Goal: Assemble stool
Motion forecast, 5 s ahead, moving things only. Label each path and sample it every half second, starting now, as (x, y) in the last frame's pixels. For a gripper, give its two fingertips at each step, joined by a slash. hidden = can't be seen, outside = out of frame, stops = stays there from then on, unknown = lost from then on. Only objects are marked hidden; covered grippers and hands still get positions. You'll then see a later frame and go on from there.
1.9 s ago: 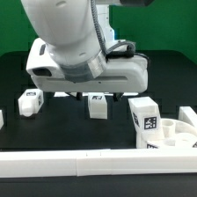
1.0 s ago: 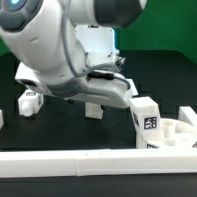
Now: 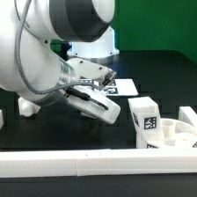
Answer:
white stool leg: (93, 105) (92, 105) (96, 94) (125, 74) (151, 61) (168, 72) (181, 75) (184, 83) (191, 88) (195, 90) (194, 98)
gripper: (76, 103)/(100, 113) (81, 105)/(96, 112) (87, 94)/(99, 99) (101, 77)/(117, 80) (139, 60)/(158, 62) (162, 63)/(183, 65) (176, 66)/(195, 68) (176, 62)/outside (190, 77)/outside outside outside

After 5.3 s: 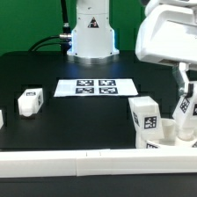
white stool leg: (190, 108) (187, 113) (190, 115) (191, 116) (191, 116) (191, 116) (191, 116) (191, 116) (190, 117) (189, 117) (188, 118)
gripper: (193, 94)/outside (190, 101)/outside (193, 105)/outside (185, 99)/outside (178, 77)/outside (172, 77)/outside (182, 85)/outside outside (195, 85)/outside (195, 110)/outside (195, 112)/outside

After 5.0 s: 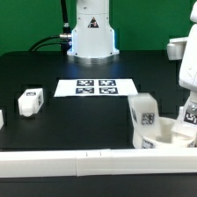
white stool leg: (188, 118) (183, 118) (177, 118) (173, 119) (174, 120) stops
white stool leg: (145, 115) (145, 112) (144, 109) (144, 107) (144, 110) (145, 112) (145, 113) stops
gripper: (195, 112)/outside (184, 110)/outside (172, 109)/(194, 111) (163, 110)/(184, 116) (166, 111)/(180, 119) (172, 113)/(177, 121) (183, 114)/(176, 120) (188, 107)/(182, 117) (190, 89)/outside (173, 91)/outside (159, 97)/outside

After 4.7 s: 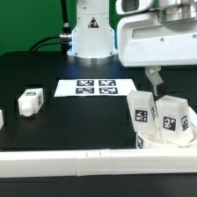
white stool leg: (174, 121) (174, 121) (174, 121) (174, 121) (175, 121) (178, 122) (181, 123) (184, 123) (186, 124) stops
gripper: (165, 95)/outside (156, 98)/outside (163, 102)/outside (159, 117)/(189, 109) (166, 120)/(185, 115) (166, 118)/(188, 118) (172, 116)/(193, 121) (177, 115)/(191, 122) (189, 116)/(189, 124) (190, 110)/(195, 123) (182, 100)/outside

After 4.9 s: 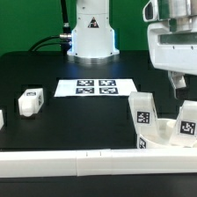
white stool leg: (187, 124) (187, 124) (187, 124) (187, 124) (187, 124) (185, 125) (176, 127) (171, 127) (165, 126) (157, 123) (152, 122)
white stool leg: (143, 115) (143, 115) (143, 115) (143, 115) (143, 115) (143, 115) (143, 108) (141, 107) (150, 106) (158, 106) (162, 106)
round white stool seat: (169, 140) (169, 140) (169, 140) (169, 140) (169, 140) (169, 140) (163, 139) (161, 139) (167, 140) (169, 140) (169, 140)
gripper: (184, 100)/outside (174, 102)/outside (168, 106)/outside (166, 108)/outside (179, 122)/(190, 107) (179, 125)/(190, 111) (171, 120)/(187, 116) (160, 119)/(181, 118) (153, 116)/(175, 120) (149, 113)/(166, 120) (142, 109)/(169, 121)

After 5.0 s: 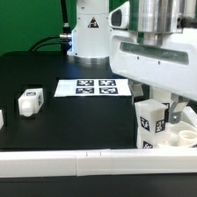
gripper: (142, 109)/(169, 121) (137, 81)/(168, 88) (119, 77)/(151, 82) (110, 78)/(147, 81) (82, 82)/(117, 83) (76, 84)/(114, 82) (52, 89)/(88, 84) (35, 91)/(70, 87) (24, 92)/(58, 89) (20, 93)/(52, 92) (13, 99)/(44, 98)

